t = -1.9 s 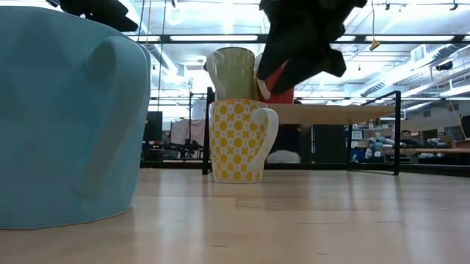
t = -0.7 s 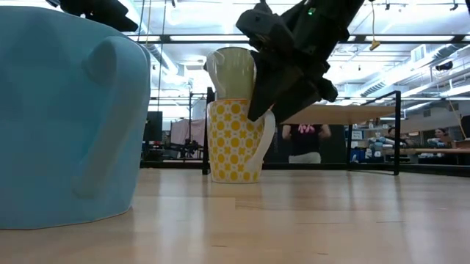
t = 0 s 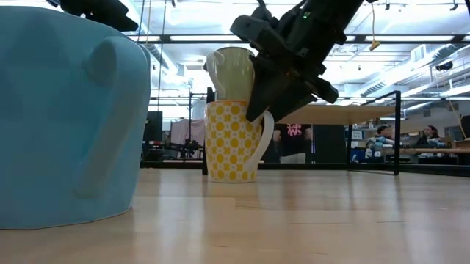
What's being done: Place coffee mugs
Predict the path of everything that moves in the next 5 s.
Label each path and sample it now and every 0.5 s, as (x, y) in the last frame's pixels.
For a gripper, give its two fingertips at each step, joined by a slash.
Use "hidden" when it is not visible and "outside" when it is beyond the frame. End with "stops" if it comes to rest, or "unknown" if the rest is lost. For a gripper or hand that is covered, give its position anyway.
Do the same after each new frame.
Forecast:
yellow patterned mug: (236, 142) (236, 142) (237, 141) (245, 122) (264, 74) (283, 26) (297, 19) (308, 39) (319, 59) (316, 74) (308, 87)
right gripper: (249, 120)/(265, 126) (251, 122)/(259, 124) (252, 121)/(260, 123) (263, 102)/(270, 104) (286, 59)/(292, 61) (308, 17)/(314, 17) (321, 11)/(326, 11) (329, 28)/(333, 29) (336, 46)/(340, 48) (328, 64)/(332, 65) (316, 82)/(320, 83)

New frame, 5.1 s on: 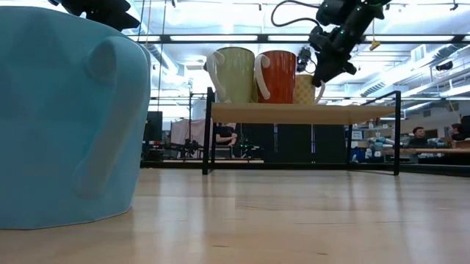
left gripper: (139, 23)/(120, 34) (139, 23)/(120, 34) (139, 23)/(120, 34) (139, 23)/(120, 34) (139, 23)/(120, 34) (139, 23)/(120, 34) (144, 15)/(120, 32) (149, 28)/(123, 43) (129, 64)/(103, 73) (115, 98)/(91, 105) (113, 113)/(95, 121)
right gripper: (314, 85)/(318, 87) (314, 86)/(318, 87) (312, 85)/(318, 88) (312, 78)/(319, 83) (316, 65)/(323, 72) (320, 52)/(328, 60) (318, 18)/(321, 32) (310, 3)/(309, 16) (303, 17)/(307, 21) (300, 31)/(305, 34) (297, 29)/(301, 33)

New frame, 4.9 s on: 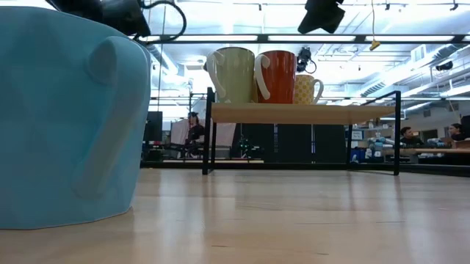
blue and white patterned mug: hidden hidden (146, 135) (151, 133) (187, 112) (214, 117) (226, 127) (221, 131) (216, 134) stops
left gripper: (112, 113)/(93, 121) (118, 115)/(104, 122) (125, 117)/(115, 122) (130, 118)/(122, 124) (159, 109)/(154, 115) (187, 114)/(181, 120) (199, 121)/(193, 127) (195, 123)/(189, 130) (192, 126)/(186, 132) (194, 126)/(185, 135) (203, 122)/(189, 141)
right gripper: (298, 30)/(303, 34) (292, 24)/(296, 28) (286, 19)/(290, 22) (281, 13)/(285, 17) (278, 10)/(282, 14) stops

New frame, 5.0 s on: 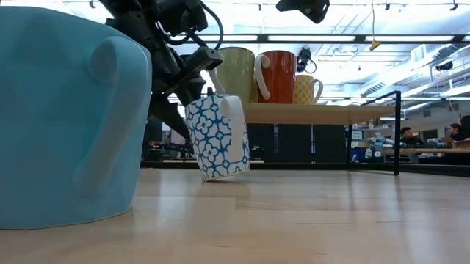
left gripper: (203, 122)/(189, 141) (208, 118)/(191, 137) (209, 116)/(193, 135) (209, 86)/(198, 100) (166, 106)/(169, 113) (180, 111)/(183, 118) (187, 115)/(187, 122) (187, 115)/(184, 120) stops
right gripper: (276, 7)/(280, 11) (276, 7)/(280, 11) (276, 7)/(280, 11) (281, 0)/(283, 5) (274, 15)/(278, 44) (252, 77)/(261, 92) (242, 107)/(255, 116) (247, 106)/(259, 113) (246, 86)/(257, 96) (242, 84)/(253, 93) (239, 93)/(251, 100)

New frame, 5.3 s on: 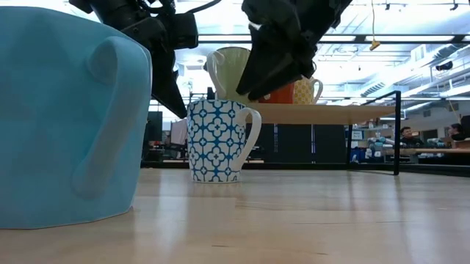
blue and white patterned mug: (221, 141) (220, 141) (219, 141) (220, 141) (230, 117) (241, 93) (319, 51) (361, 64) (355, 74) (341, 87) (339, 88)
left gripper: (186, 114)/(184, 119) (187, 111)/(184, 117) (186, 112)/(183, 118) (187, 112)/(184, 118) (179, 97)/(176, 102) (171, 81)/(168, 87) (164, 63)/(160, 67) stops
right gripper: (238, 93)/(250, 100) (236, 120)/(248, 121) (234, 120)/(247, 122) (237, 122)/(245, 122) (250, 97)/(258, 99) (264, 73)/(270, 76) (339, 31)/(344, 33) (376, 45)/(382, 46) (365, 59)/(371, 59) (350, 73)/(355, 73) (347, 77)/(353, 77)

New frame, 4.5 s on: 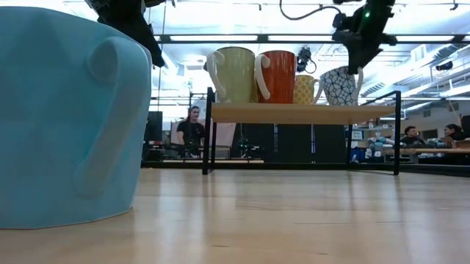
left gripper: (164, 63)/(160, 67) (164, 63)/(160, 67) (164, 63)/(160, 67) (164, 63)/(160, 67) (164, 63)/(160, 67) (164, 63)/(160, 67) (165, 60)/(161, 64) (155, 44)/(150, 49) (132, 45)/(125, 49) (109, 61)/(99, 65) (102, 77)/(88, 81)
right gripper: (350, 73)/(355, 73) (347, 77)/(353, 77) (345, 80)/(350, 80) (343, 80)/(349, 81) (344, 76)/(353, 76) (346, 71)/(356, 72) (343, 43)/(351, 50) (328, 15)/(332, 30) (308, 14)/(311, 32) (292, 24)/(295, 41) (289, 16)/(290, 36)

